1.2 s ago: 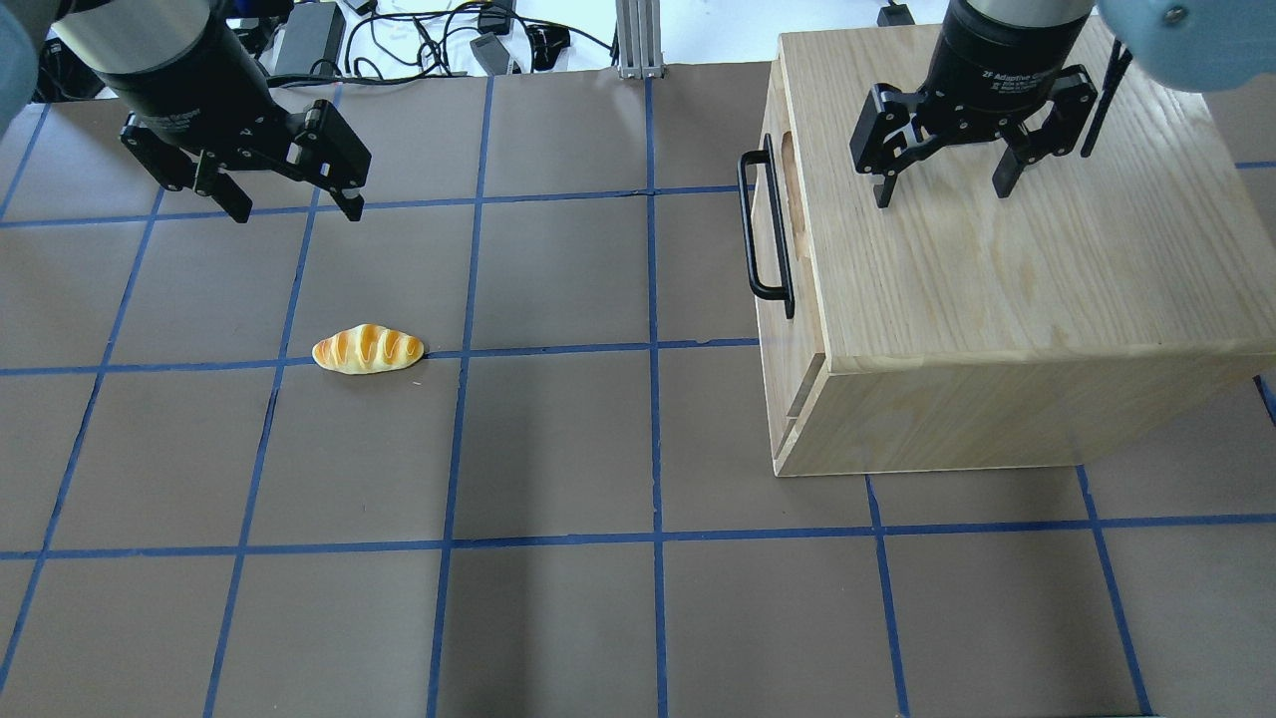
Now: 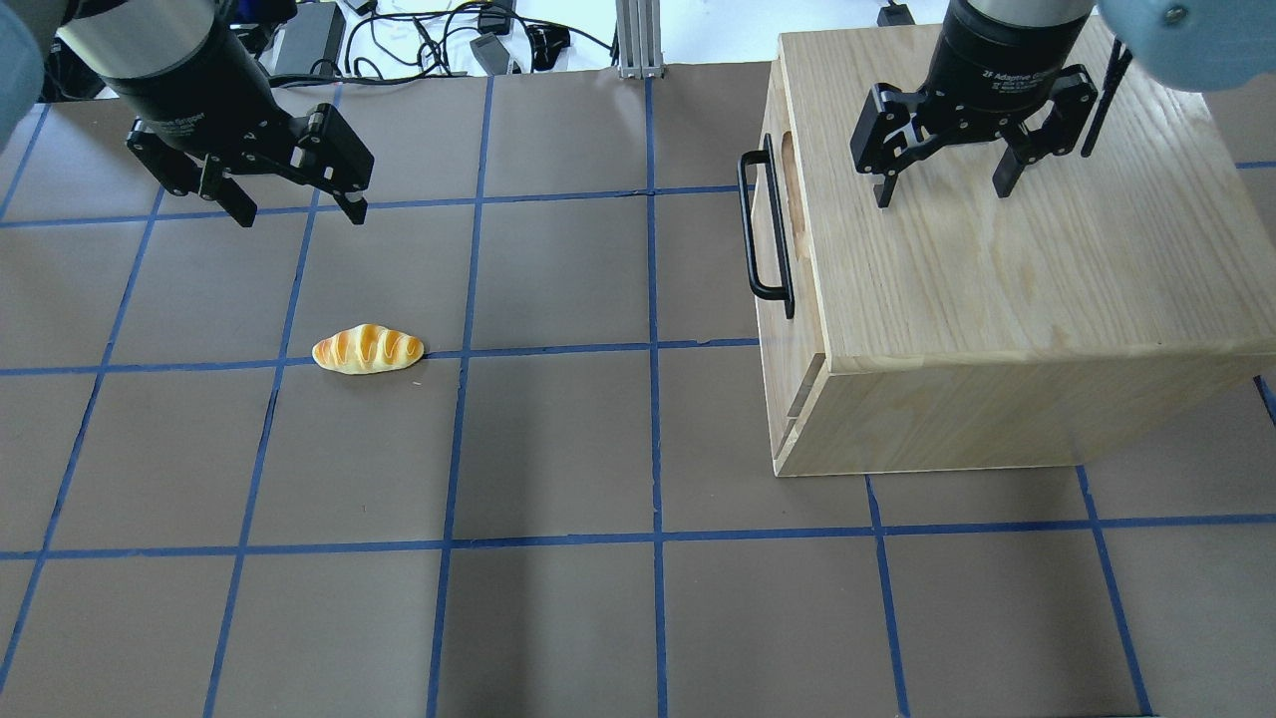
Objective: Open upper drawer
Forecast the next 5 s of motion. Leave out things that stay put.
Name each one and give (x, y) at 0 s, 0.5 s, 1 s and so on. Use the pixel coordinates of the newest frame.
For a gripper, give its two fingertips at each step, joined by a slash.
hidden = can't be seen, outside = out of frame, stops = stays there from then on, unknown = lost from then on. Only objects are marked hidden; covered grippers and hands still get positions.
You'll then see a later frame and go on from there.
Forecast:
upper wooden drawer with black handle: (907, 235) (907, 235) (907, 235) (907, 235) (907, 235) (907, 235) (907, 235) (907, 235) (895, 235) (853, 237) (803, 239)
robot's left gripper: (256, 219)/(358, 217) (280, 223)/(381, 210) (450, 225)/(539, 200) (562, 243)/(644, 212) (635, 246)/(713, 203) (667, 242)/(744, 200) (684, 253)/(762, 214) (677, 252)/(755, 216) (663, 249)/(741, 217) (623, 238)/(702, 215) (547, 212)/(623, 186)

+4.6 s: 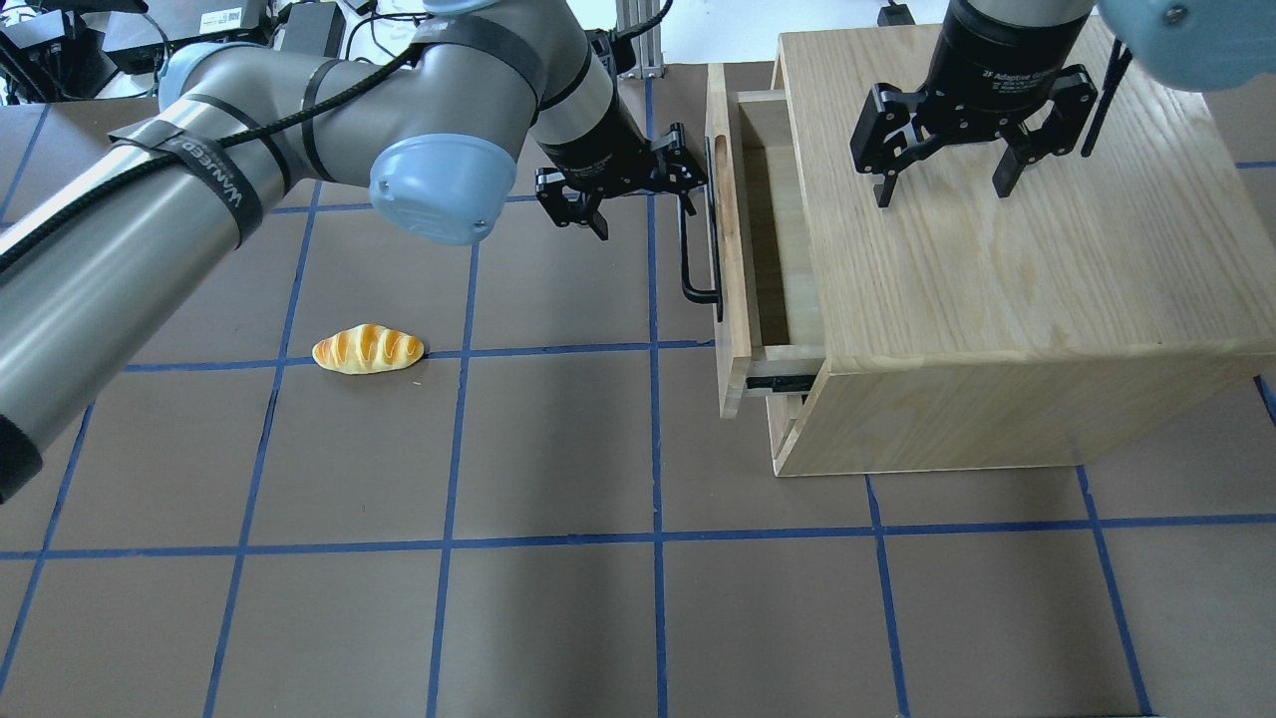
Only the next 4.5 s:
upper wooden drawer with black handle: (843, 237) (794, 239) (735, 241) (694, 243) stops
robot's left gripper: (609, 233)/(688, 210) (539, 212)/(615, 186) (504, 217)/(579, 190) (458, 218)/(534, 191) (369, 218)/(457, 193) (263, 215)/(369, 204) (249, 219)/(358, 213) (239, 229)/(351, 225) (220, 236)/(336, 233) (218, 241)/(335, 238)

